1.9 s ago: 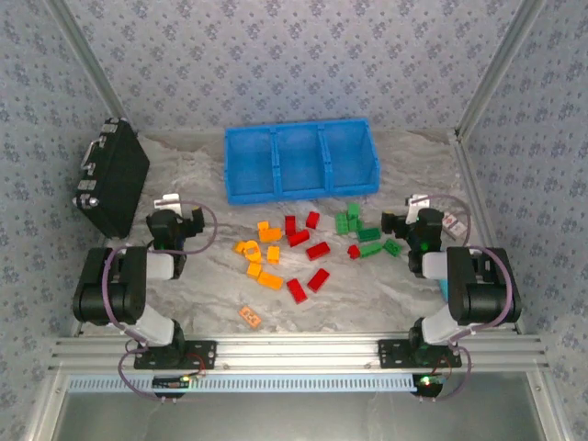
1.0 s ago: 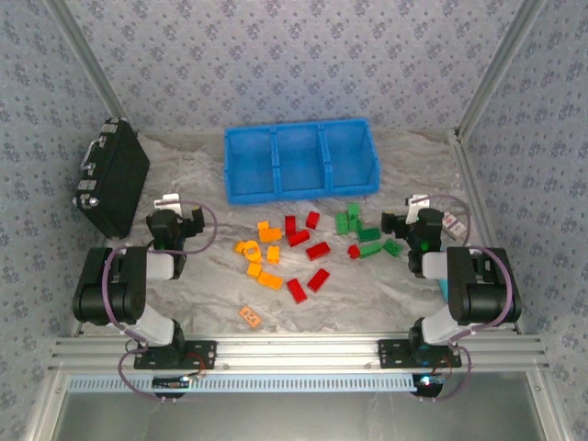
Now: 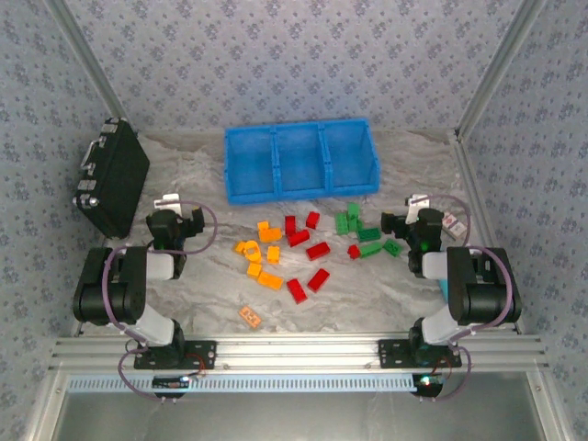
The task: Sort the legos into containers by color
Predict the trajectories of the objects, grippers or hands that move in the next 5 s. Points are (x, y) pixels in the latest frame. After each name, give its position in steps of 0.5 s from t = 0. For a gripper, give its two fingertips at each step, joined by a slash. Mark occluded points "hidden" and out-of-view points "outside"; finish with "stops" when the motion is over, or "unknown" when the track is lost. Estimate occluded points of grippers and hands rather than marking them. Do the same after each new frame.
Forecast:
long red brick: (318, 279) (318, 279) (318, 279) (318, 279) (318, 279) (318, 279) (319, 282) (313, 223) (306, 173) (303, 170) (302, 176)
robot's left gripper: (162, 214)/(193, 209) (163, 192)/(197, 191) (148, 173)/(188, 175) (159, 181)/(198, 190) (170, 196)/(206, 214) (167, 202)/(203, 220) (166, 202)/(202, 221) (175, 198)/(212, 213) (182, 210)/(217, 217) (199, 238)/(231, 243) (222, 262)/(248, 267)
robot's right gripper: (389, 212)/(420, 212) (396, 190)/(428, 192) (355, 228)/(384, 235) (330, 260)/(357, 275) (309, 263)/(335, 275) (314, 272)/(333, 281) (316, 276)/(326, 280) (305, 220)/(315, 222) (301, 163)/(310, 162) stops

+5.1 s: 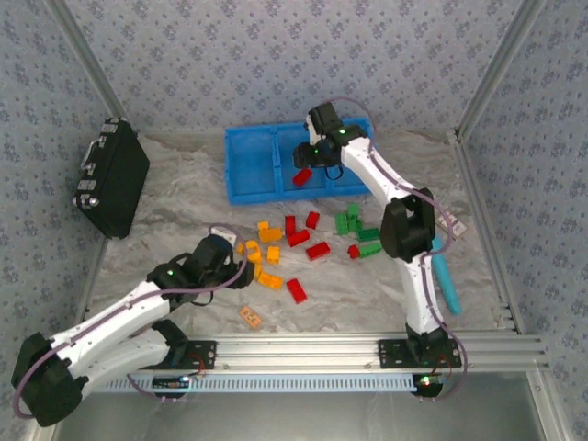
square yellow brick: (254, 270) hidden hidden hidden hidden hidden hidden hidden (252, 182) stops
robot's left gripper: (225, 263)/(249, 268) (236, 268)/(254, 270) (243, 269)/(260, 271) (245, 269)/(258, 271) (250, 267)/(258, 268) (246, 203)/(254, 204) (242, 179)/(250, 180) (248, 172)/(259, 174) (244, 169)/(265, 173) (236, 151)/(261, 156) (223, 176)/(250, 182)
robot's right gripper: (300, 162)/(316, 161) (322, 170)/(341, 169) (338, 173)/(356, 173) (335, 175)/(354, 176) (341, 185)/(359, 187) (359, 205)/(377, 210) (372, 221)/(391, 228) (385, 239)/(405, 250) (388, 242)/(407, 253) (387, 243)/(403, 253) (395, 248)/(402, 252)

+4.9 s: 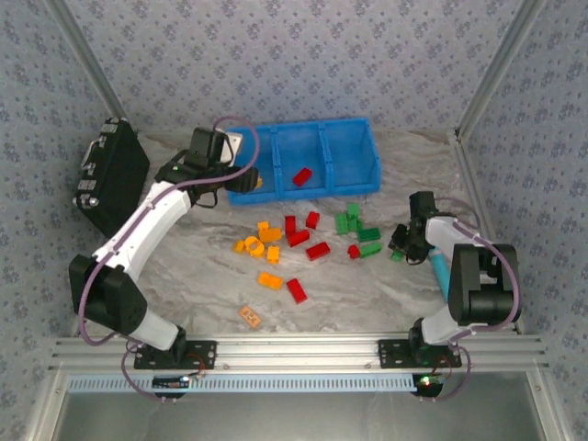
green brick: (398, 253) (377, 211) (355, 169) (355, 164) (360, 168) stops
robot's left gripper: (225, 170)/(252, 176) (228, 193)/(257, 189) (214, 204)/(244, 200) (202, 212)/(234, 210) (209, 210)/(241, 210) (216, 206)/(247, 207) stops
robot's right gripper: (394, 248)/(402, 253) (388, 208)/(395, 211) (349, 157)/(356, 158) (341, 159)/(361, 162) (361, 201)/(382, 207) (362, 248)/(378, 257) (362, 246)/(377, 256) (364, 247)/(375, 254) (366, 244)/(376, 250) (373, 241)/(385, 250) (366, 235)/(379, 245)

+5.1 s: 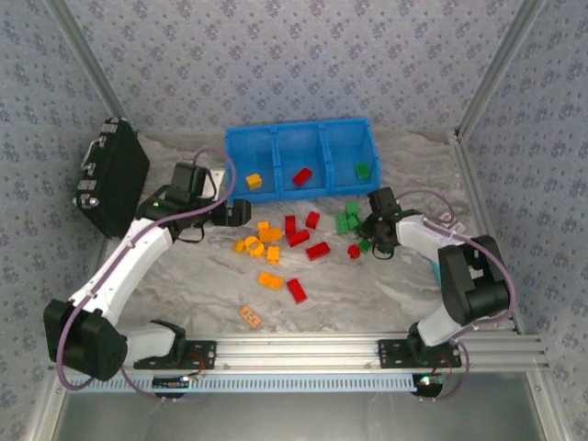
long light green brick: (367, 243) (371, 230) (374, 218) (370, 189) (355, 160) (344, 164) stops
long dark green brick: (365, 229) (364, 228) (363, 227) (362, 226) (362, 226) (362, 226) (362, 226) (362, 226) (364, 224) (373, 210) (368, 176)
robot's left gripper: (216, 209)/(247, 211) (216, 209)/(246, 211) (216, 209)/(247, 211) (215, 207)/(246, 209) (212, 204)/(244, 206) (213, 204)/(245, 205) (216, 201)/(247, 204) (215, 184)/(247, 189) (211, 185)/(244, 189) (214, 235)/(247, 234) (234, 267)/(265, 255)
robot's right gripper: (365, 233)/(377, 242) (367, 235)/(374, 240) (378, 243)/(386, 247) (373, 172)/(381, 176) (353, 148)/(362, 151) (348, 153)/(363, 158) (359, 195)/(378, 205) (360, 213)/(378, 227) (363, 220)/(372, 228) (377, 211)/(384, 216) (364, 144)/(373, 146)

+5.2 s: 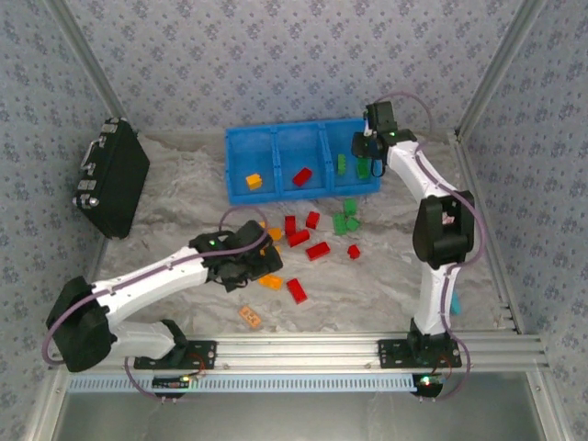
long dark green brick: (364, 161) (345, 176) (339, 178) stops
long yellow brick: (270, 280) (270, 280) (270, 280) hidden hidden hidden hidden hidden (256, 184) stops
robot's left gripper: (242, 279)/(273, 265) (250, 286)/(280, 268) (254, 290)/(278, 273) (261, 289)/(278, 275) (262, 287)/(273, 278) (249, 269)/(257, 263) (239, 196)/(247, 192) (242, 168)/(251, 164) (246, 181)/(261, 175) (249, 173)/(269, 167) (215, 168)/(247, 168)
robot's right gripper: (359, 146)/(367, 147) (352, 150)/(367, 151) (358, 151)/(373, 152) (364, 149)/(379, 153) (367, 149)/(382, 153) (350, 203)/(367, 205) (346, 241)/(364, 240) (348, 245)/(365, 244) (349, 254)/(358, 252) (351, 254)/(358, 253) (324, 188)/(331, 186)

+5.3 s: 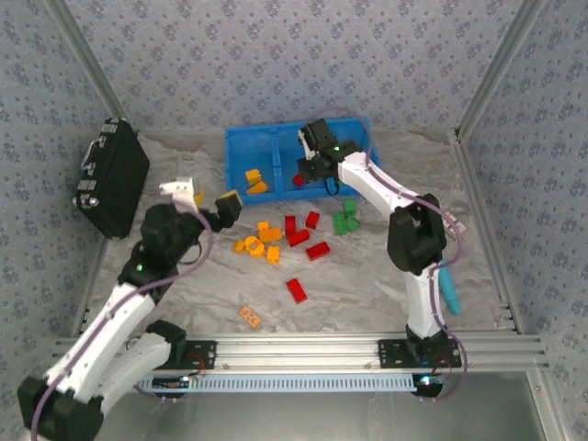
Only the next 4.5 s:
robot's left gripper: (205, 191)/(235, 192) (186, 231)/(212, 229) (206, 230)/(231, 224) (230, 244)/(253, 234) (244, 252)/(265, 240) (249, 256)/(267, 247) (256, 247)/(267, 240) (252, 250)/(261, 245) (236, 257)/(257, 246) (235, 256)/(257, 246)
robot's right gripper: (307, 172)/(314, 170) (297, 166)/(306, 164) (296, 185)/(314, 179) (287, 257)/(308, 244) (289, 289)/(309, 275) (287, 292)/(307, 278) (287, 293)/(307, 279) (288, 294)/(308, 279) (288, 294)/(308, 279) (287, 289)/(308, 274)

